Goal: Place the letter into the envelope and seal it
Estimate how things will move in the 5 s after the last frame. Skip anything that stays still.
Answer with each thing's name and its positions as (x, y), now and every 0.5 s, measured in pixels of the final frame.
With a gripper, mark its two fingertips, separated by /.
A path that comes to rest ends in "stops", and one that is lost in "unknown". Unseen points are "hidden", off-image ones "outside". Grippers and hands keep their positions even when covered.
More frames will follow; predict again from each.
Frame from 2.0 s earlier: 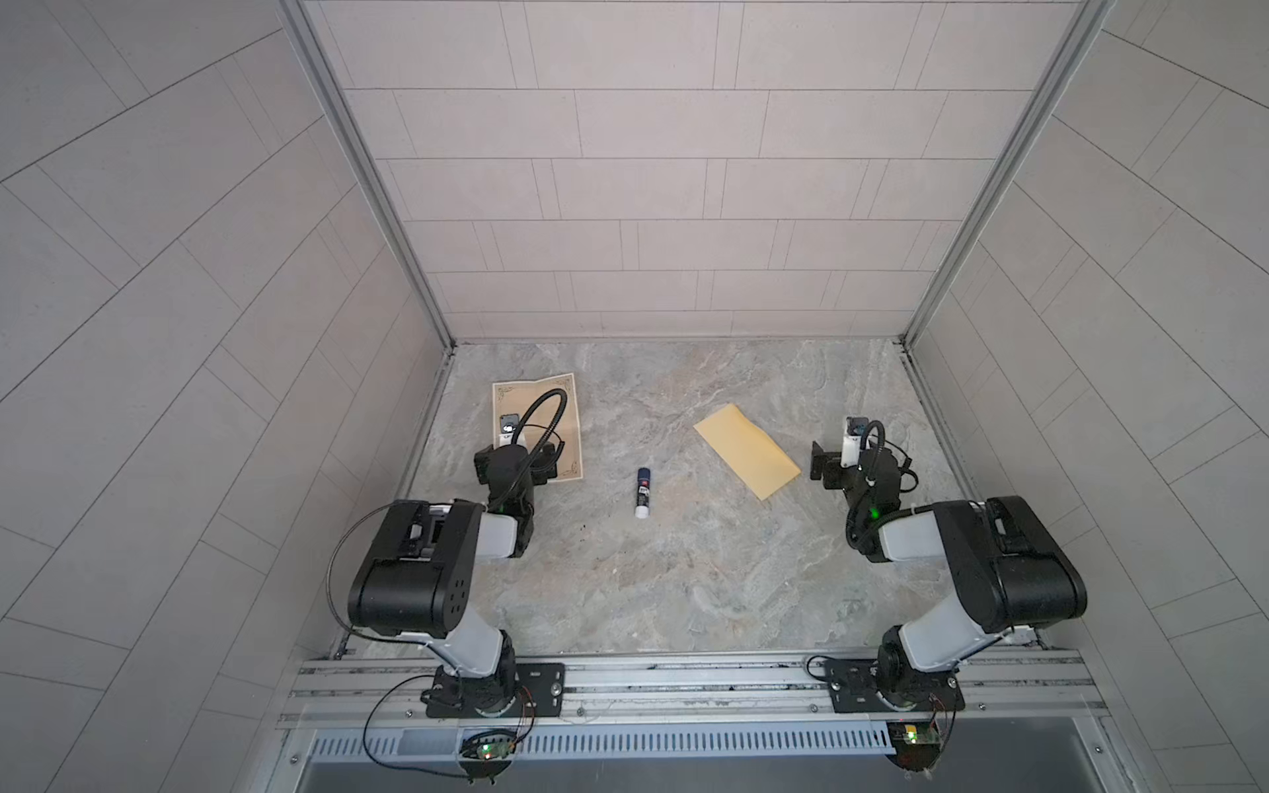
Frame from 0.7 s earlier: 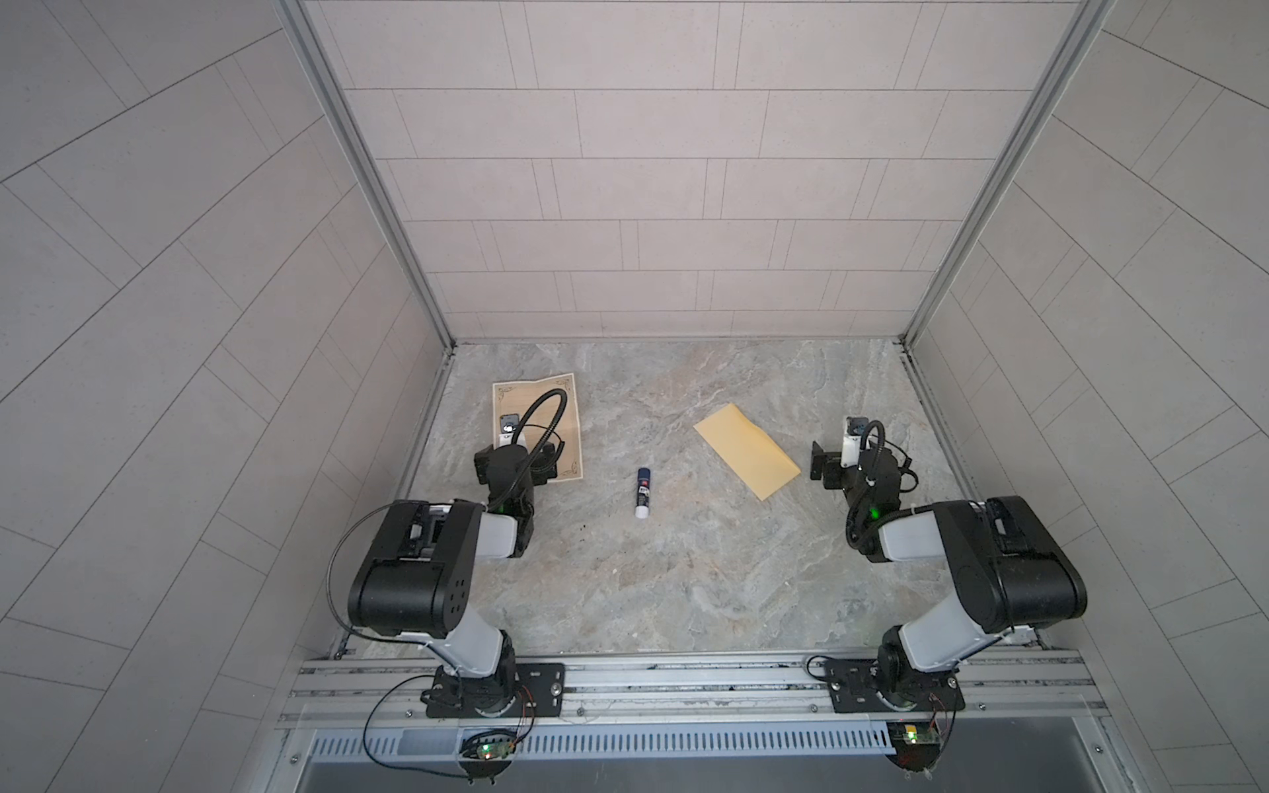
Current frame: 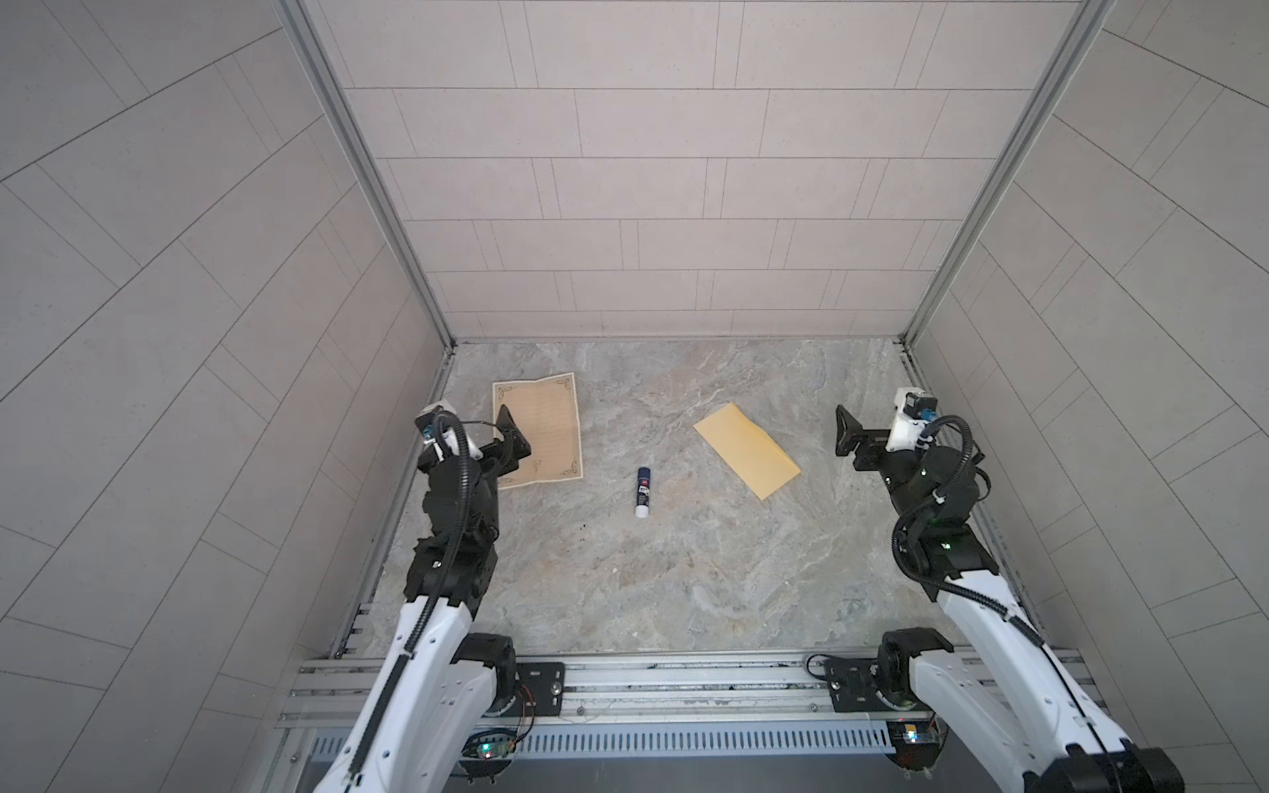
left gripper: (440, 410)/(504, 404) (478, 410)/(535, 404) (527, 391)/(581, 385) (563, 369)/(611, 379) (567, 363)/(613, 400) (573, 367)/(617, 404) (570, 375)/(612, 407) (566, 381)/(599, 403) (576, 388)/(584, 395) (573, 385)/(579, 389) (563, 391)/(569, 393)
right gripper: (839, 404)/(900, 402) (748, 428)/(791, 410) (724, 440)/(773, 422) (736, 492)/(785, 470) (734, 498)/(783, 476) (726, 494)/(775, 472) (723, 496)/(771, 475) (721, 498)/(769, 476) (719, 501)/(766, 477) (714, 500)/(759, 474) (652, 462)/(702, 438)

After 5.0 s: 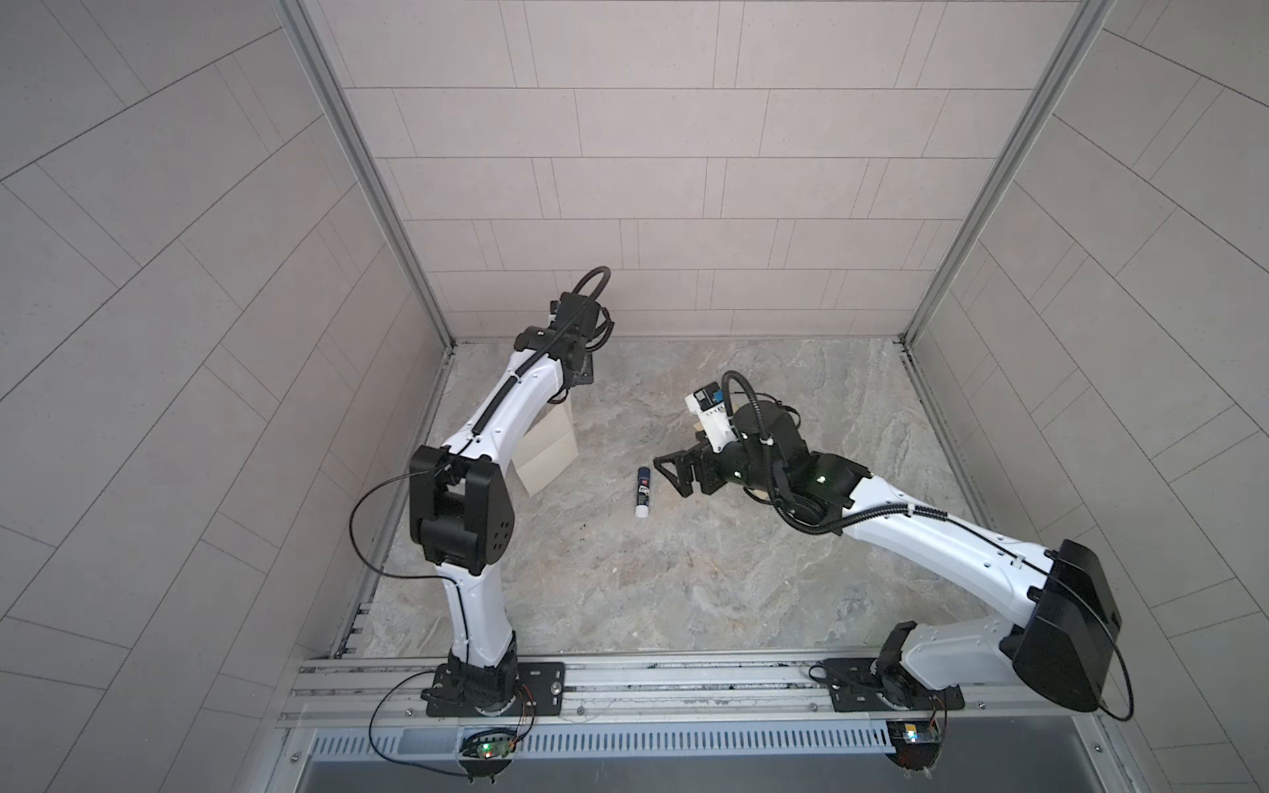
cream paper letter: (537, 440) (557, 432) hidden hidden hidden hidden (669, 413) (703, 454) (721, 459) (732, 446) (752, 490)
left gripper: (563, 391)/(569, 393) (565, 393)/(571, 395) (578, 397)/(584, 399) (591, 402)/(597, 404) (621, 407)/(627, 409) (635, 414)/(640, 417) (661, 420)/(664, 426) (693, 435)/(694, 439) (694, 438)/(703, 456) (656, 428)/(700, 494) (660, 474)/(682, 535)
right gripper: (652, 462)/(702, 438) (619, 458)/(670, 434) (627, 450)/(678, 428) (634, 442)/(686, 422) (625, 452)/(674, 432) (650, 447)/(694, 423) (712, 434)/(740, 404) (722, 447)/(735, 411) (725, 441)/(731, 436) (740, 438)/(742, 434) (749, 474)/(752, 468)

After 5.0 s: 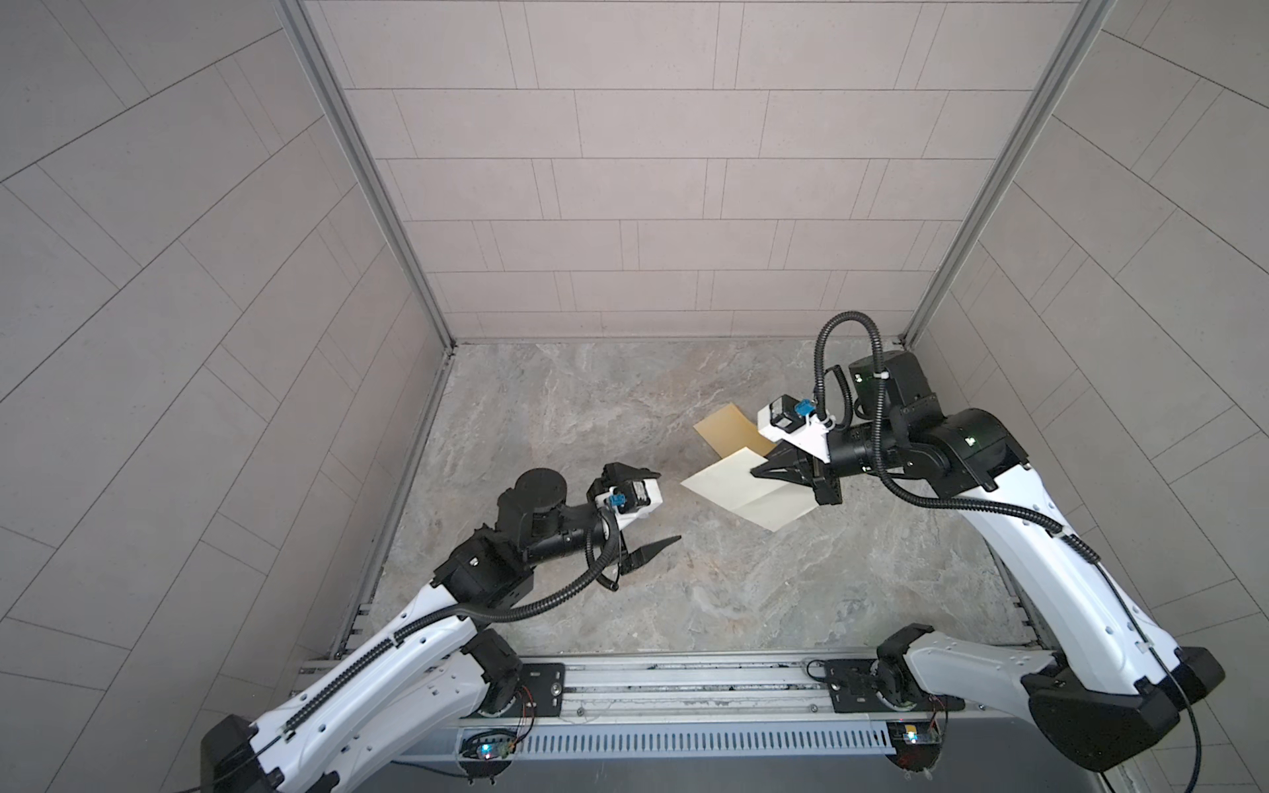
cream paper letter: (752, 490) (754, 504) (748, 509) (742, 489) (715, 489) (718, 497) (722, 504) (725, 517) (723, 522) (718, 524) (712, 507)
left gripper: (660, 474)/(682, 535) (672, 490)/(682, 539) (676, 500)/(686, 531) (681, 514)/(686, 522) (682, 509)/(686, 513) (682, 505)/(685, 509) (682, 501)/(684, 505) (676, 486)/(686, 508) (671, 474)/(688, 514) (679, 490)/(686, 507) (676, 485)/(678, 489)
right gripper: (749, 474)/(752, 468) (748, 488)/(749, 484) (744, 493)/(746, 489) (738, 471)/(740, 466) (747, 448)/(769, 414) (725, 467)/(739, 442) (703, 486)/(708, 470) (697, 496)/(698, 489) (699, 502)/(699, 495) (693, 504)/(693, 494) (698, 494)/(698, 480)

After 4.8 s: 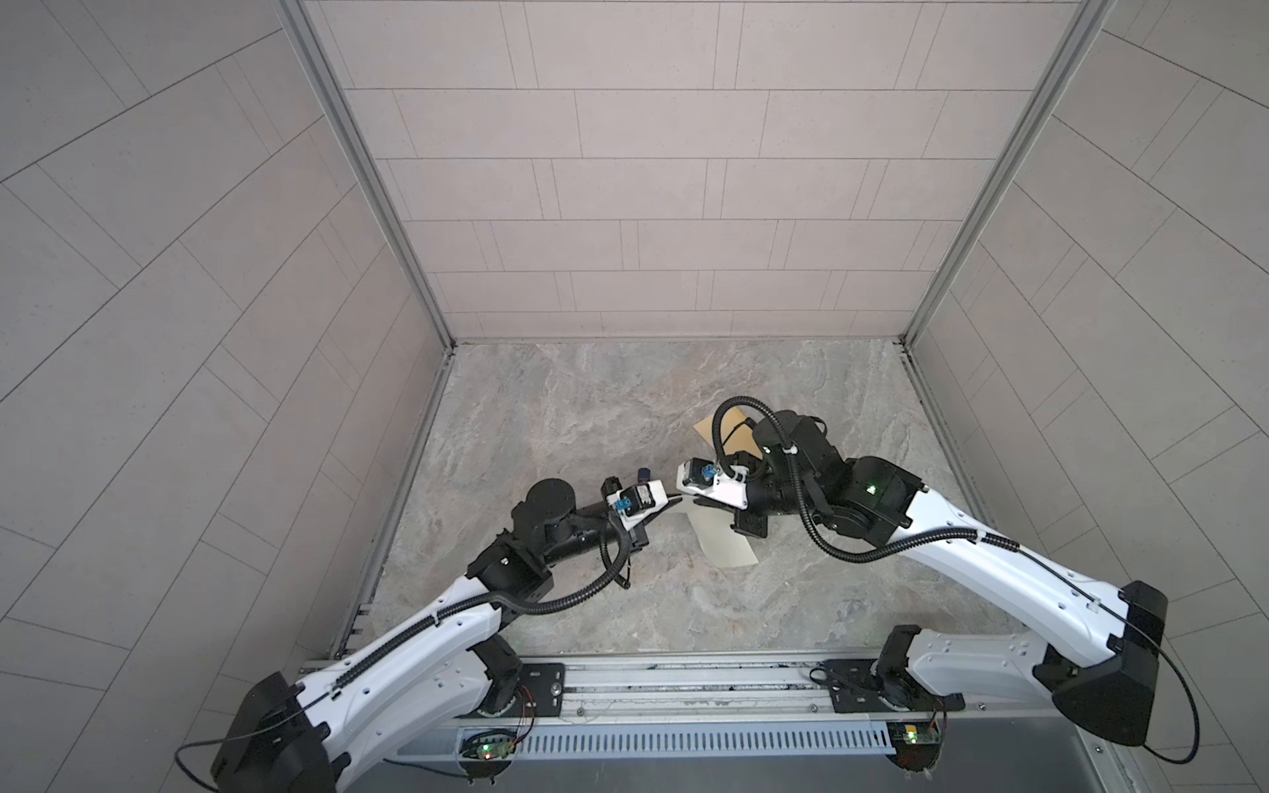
cream paper letter: (716, 521) (706, 486) (710, 480) (706, 480) (696, 492) (694, 503) (701, 506) (706, 494) (709, 481) stops
left gripper: (680, 496)/(682, 500) (670, 468)/(672, 474) (669, 467)/(673, 474) (662, 457)/(676, 481) (663, 450)/(684, 494) (684, 464)/(697, 498) (694, 472)/(702, 500) (695, 480)/(700, 495) (692, 485)/(696, 491) stops
right gripper: (692, 502)/(692, 488) (706, 484)/(706, 468) (717, 479)/(716, 464) (725, 473)/(722, 460) (723, 474)/(719, 462) (714, 481)/(714, 470) (712, 485)/(711, 475) (713, 485)/(711, 476) (719, 481)/(720, 471) (731, 482)/(742, 450) (728, 487)/(746, 439)

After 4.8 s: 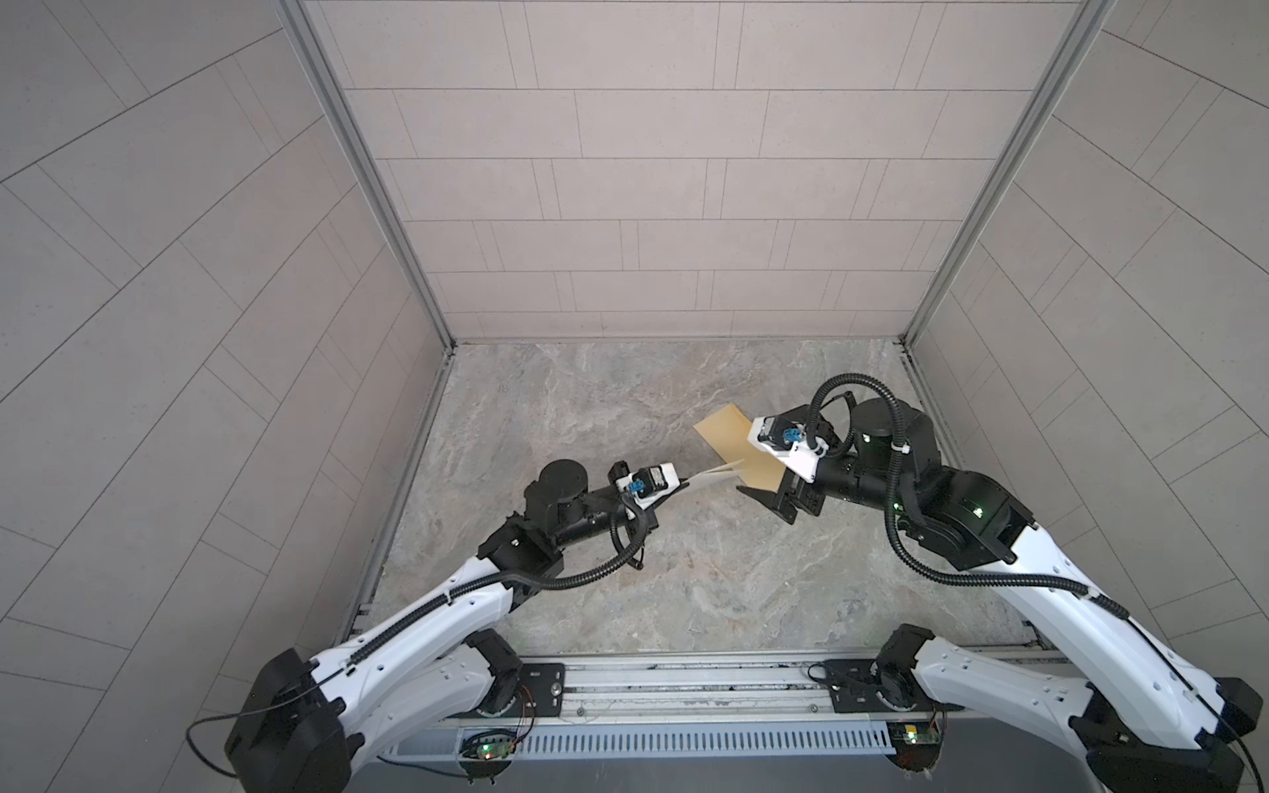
cream paper letter: (710, 472) (710, 474) (710, 475) (710, 478) (710, 478) (711, 478) (714, 475) (718, 466) (712, 449) (708, 440) (693, 415)
left gripper: (688, 480)/(690, 484) (688, 483)/(690, 487) (688, 487)/(690, 491) (692, 490)/(694, 494) (692, 493)/(696, 497) (691, 494)/(694, 499) (688, 490)/(690, 495) (683, 479)/(684, 483) (676, 467)/(678, 471) (671, 460)/(674, 464) (659, 441)/(663, 445)
right gripper: (736, 488)/(757, 430) (717, 487)/(729, 453) (698, 486)/(702, 475) (696, 490)/(698, 484) (704, 483)/(706, 479) (715, 477)/(717, 473) (724, 475)/(730, 457) (731, 475)/(749, 429) (736, 463)/(772, 424) (741, 447)/(783, 412) (753, 425)/(787, 405)

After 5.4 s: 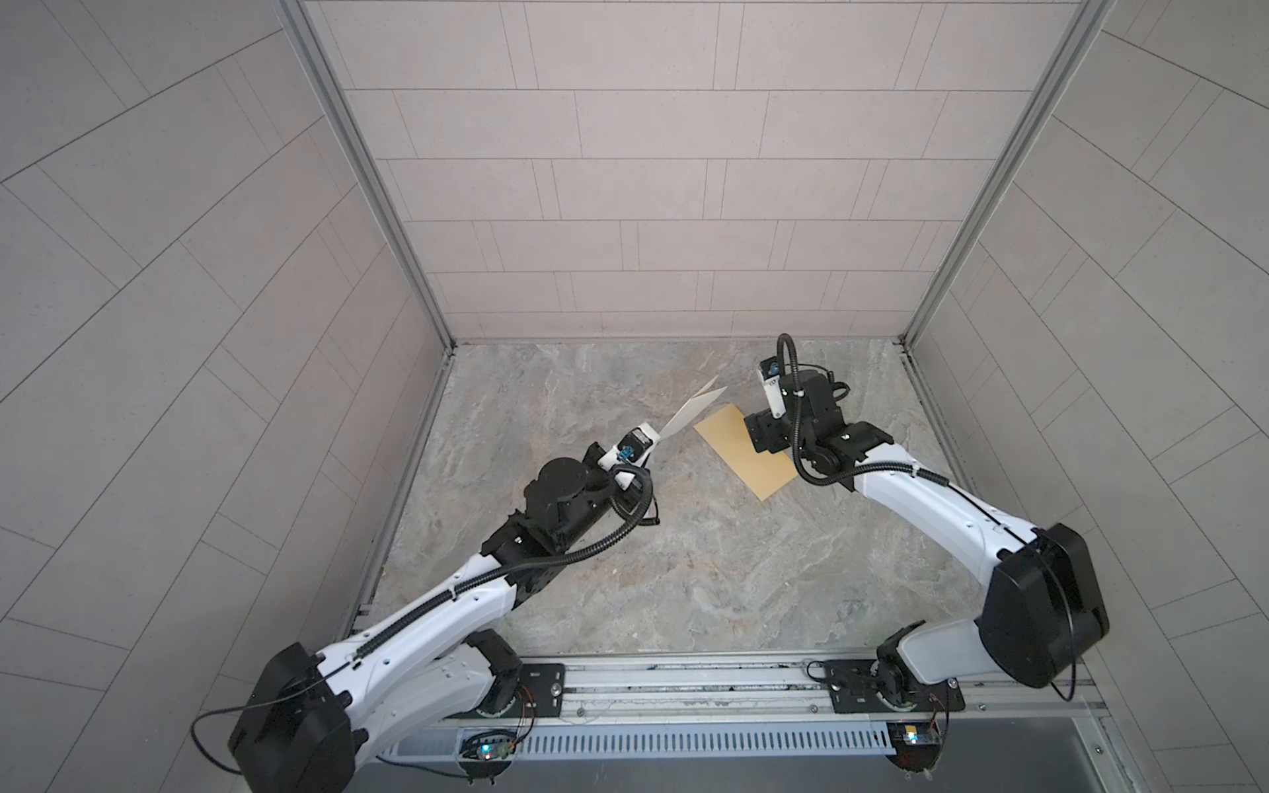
cream paper letter: (688, 410) (687, 409) (686, 407) (686, 406) (683, 402) (673, 399) (679, 419) (685, 440) (692, 457) (698, 462) (696, 470)
tan envelope: (748, 450) (748, 450) (748, 450) (744, 452) (730, 456) (722, 467) (721, 474) (720, 480) stops
left gripper: (656, 438)/(660, 442) (656, 437)/(660, 441) (656, 436)/(660, 440) (656, 436)/(660, 440) (654, 435)/(658, 439) (649, 434)/(653, 436) (662, 452)/(667, 454) (675, 471)/(681, 473) (688, 486)/(694, 488) (695, 490)/(701, 492) (698, 498)/(704, 500)
right gripper: (746, 422)/(769, 408) (741, 424)/(760, 412) (736, 426)/(751, 415) (734, 426)/(746, 418) (737, 425)/(746, 419) (741, 431)/(748, 425) (736, 436)/(743, 430) (731, 440)/(738, 434) stops

